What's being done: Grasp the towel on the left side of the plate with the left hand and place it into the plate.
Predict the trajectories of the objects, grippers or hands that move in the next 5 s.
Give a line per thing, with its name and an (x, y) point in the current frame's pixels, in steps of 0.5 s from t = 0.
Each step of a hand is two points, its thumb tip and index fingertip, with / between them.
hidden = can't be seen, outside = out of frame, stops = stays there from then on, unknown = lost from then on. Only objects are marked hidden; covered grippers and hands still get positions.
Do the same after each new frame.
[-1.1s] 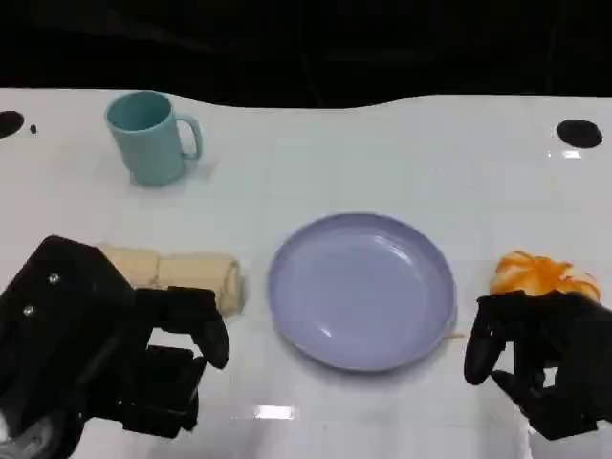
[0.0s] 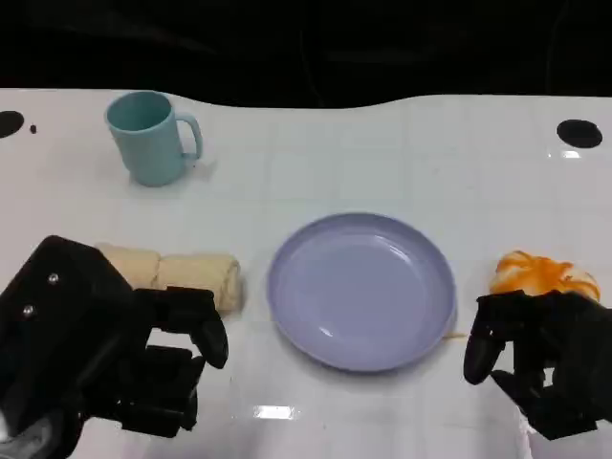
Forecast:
rolled beige towel: (153, 280) (153, 280) (153, 280) (153, 280) (151, 279) (142, 275) (150, 263) (185, 239) (267, 225) (332, 252) (345, 283)
left black robot hand: (201, 360)/(219, 364) (199, 340)/(216, 295) (197, 320)/(213, 226) (184, 302)/(207, 209) (174, 301)/(193, 243) (165, 298)/(180, 258) (174, 285)/(186, 246) (206, 264)/(218, 217) (283, 250)/(300, 200) (347, 272)/(366, 219) (353, 289)/(386, 209)
right black robot hand: (494, 374)/(472, 380) (490, 374)/(468, 380) (485, 374)/(463, 380) (481, 374)/(459, 380) (479, 374)/(457, 380) (481, 375)/(459, 382) (482, 375)/(460, 382) (482, 376)/(460, 383) (479, 377)/(457, 383) stops

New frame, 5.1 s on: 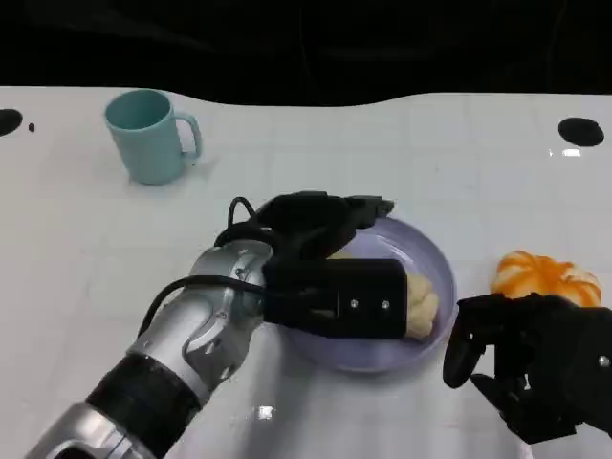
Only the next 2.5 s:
left black robot hand: (354, 293)/(390, 207) (318, 283)/(356, 182) (281, 314)/(320, 257) (243, 345)/(284, 333) (236, 350)/(268, 345) (230, 356)/(253, 356)
right black robot hand: (474, 377)/(452, 383) (475, 374)/(454, 380) (476, 372)/(455, 378) (477, 371)/(456, 377) (490, 371)/(469, 377) (503, 370)/(482, 377)

